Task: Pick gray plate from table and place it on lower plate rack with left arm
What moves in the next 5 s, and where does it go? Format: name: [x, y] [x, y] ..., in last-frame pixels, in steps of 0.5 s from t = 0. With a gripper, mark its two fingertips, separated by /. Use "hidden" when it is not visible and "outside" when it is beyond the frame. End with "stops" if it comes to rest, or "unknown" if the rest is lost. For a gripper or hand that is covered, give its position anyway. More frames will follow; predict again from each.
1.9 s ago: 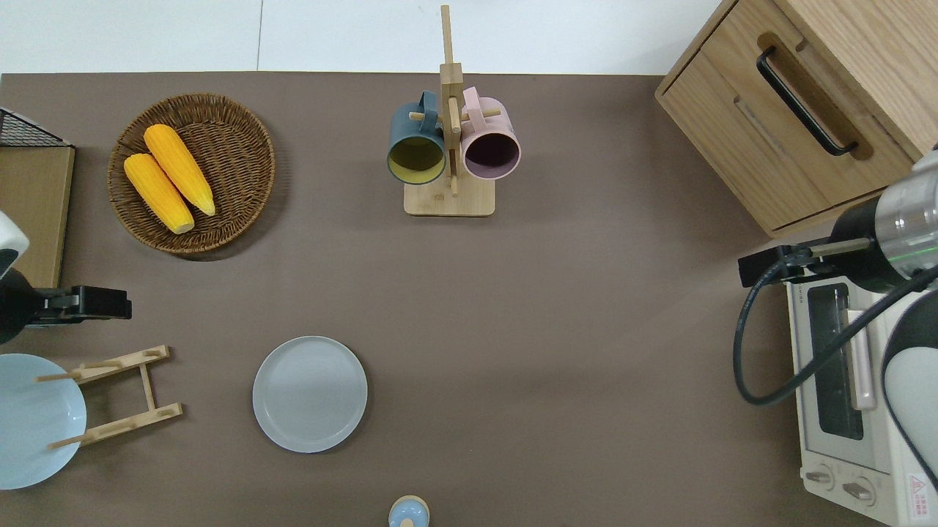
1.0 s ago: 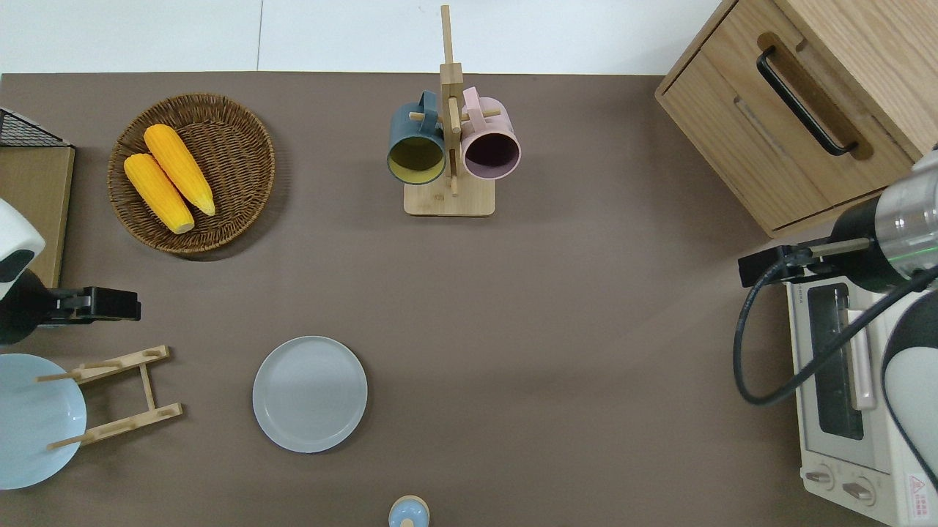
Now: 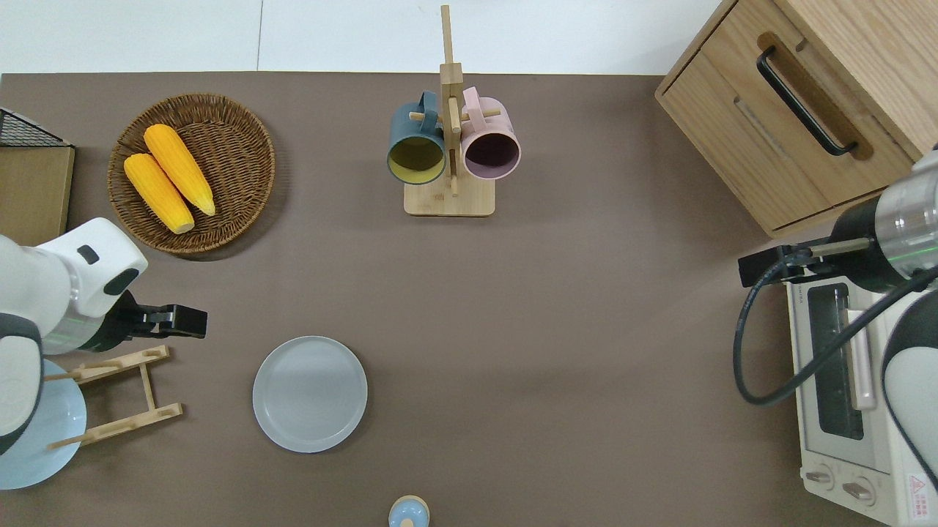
gray plate: [309, 394] [309, 394] [309, 394] [309, 394] [309, 394] [309, 394] [309, 394] [310, 394] [307, 391] [288, 385] [257, 385]
left gripper: [201, 322]/[207, 324] [250, 377]/[259, 377] [271, 390]/[270, 389] [282, 395]/[274, 392] [286, 395]/[276, 392] [287, 394]/[277, 392] [281, 392]/[278, 392] [280, 394]/[278, 392] [274, 391]/[274, 390] [245, 377]/[245, 377] [211, 372]/[211, 373]

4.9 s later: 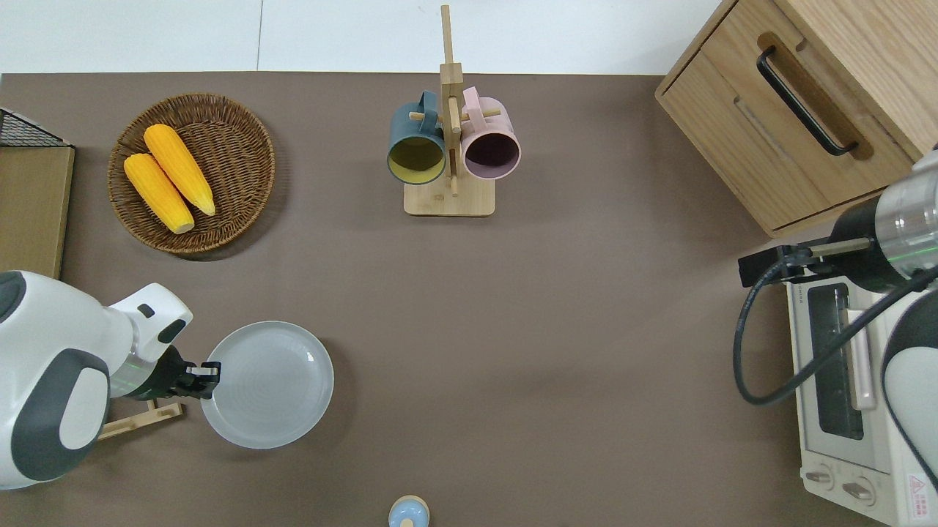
gray plate: [267, 385] [194, 386] [125, 386] [80, 386] [74, 399] [69, 401] [77, 400] [90, 398] [104, 394] stops
left gripper: [220, 373]/[220, 375] [155, 364]/[155, 365] [92, 354]/[94, 356] [52, 346]/[54, 347] [54, 350]/[57, 350] [56, 350]/[59, 350] [67, 349]/[70, 349] [82, 348]/[85, 348] [92, 349]/[107, 347] [45, 330]/[105, 346] [17, 308]/[101, 339]

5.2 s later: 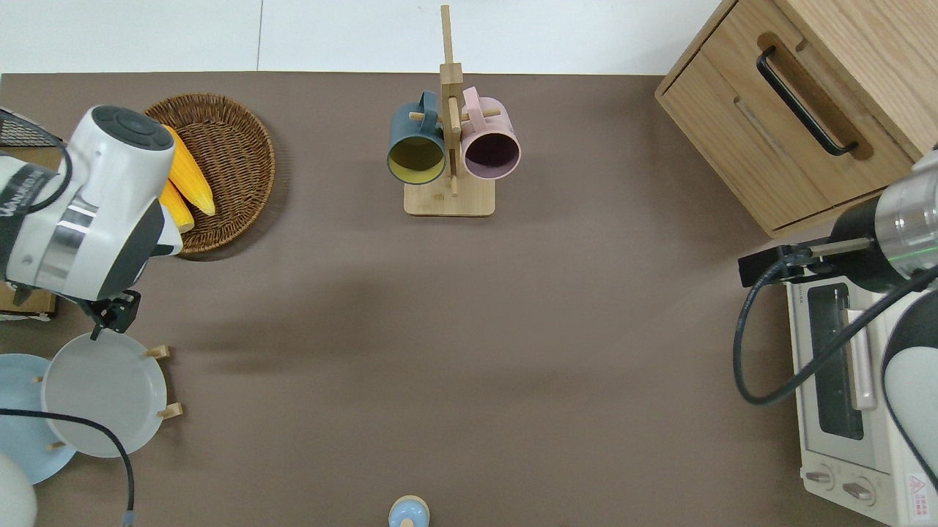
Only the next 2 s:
left gripper: [21, 303]/[103, 334] [95, 295]/[140, 308] [158, 283]/[180, 288] [155, 289]/[169, 295] [152, 294]/[160, 300]

